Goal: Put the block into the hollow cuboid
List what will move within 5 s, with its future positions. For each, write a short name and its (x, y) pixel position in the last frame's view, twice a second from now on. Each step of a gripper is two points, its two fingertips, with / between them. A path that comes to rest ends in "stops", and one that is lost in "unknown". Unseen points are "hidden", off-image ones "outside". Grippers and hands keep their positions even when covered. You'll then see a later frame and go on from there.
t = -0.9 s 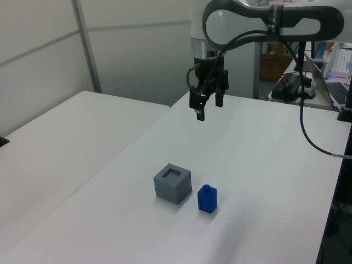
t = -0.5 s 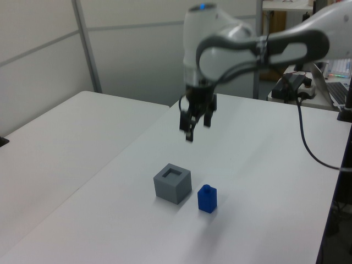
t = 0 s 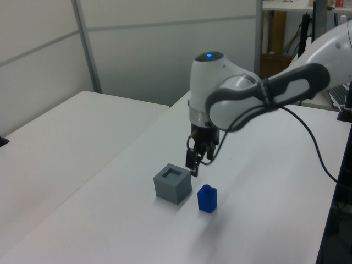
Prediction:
blue block: (207, 199) (207, 199) (207, 199) (207, 199) (202, 191) (181, 157) (175, 160) (171, 164) stops
gripper: (210, 161)/(195, 176) (227, 179)/(213, 195) (223, 188)/(210, 204) (213, 188)/(204, 198) (207, 182)/(200, 190) (186, 147)/(177, 154) (175, 149)/(166, 156) (176, 156)/(167, 164) stops

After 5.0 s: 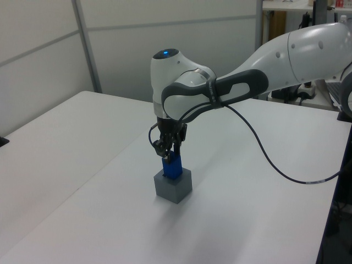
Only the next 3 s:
gripper: (177, 155)/(168, 163) (177, 159)/(168, 167) (179, 147)/(163, 161) (196, 122)/(179, 136) (207, 112)/(190, 126) (208, 110)/(191, 124) (209, 113)/(192, 127)

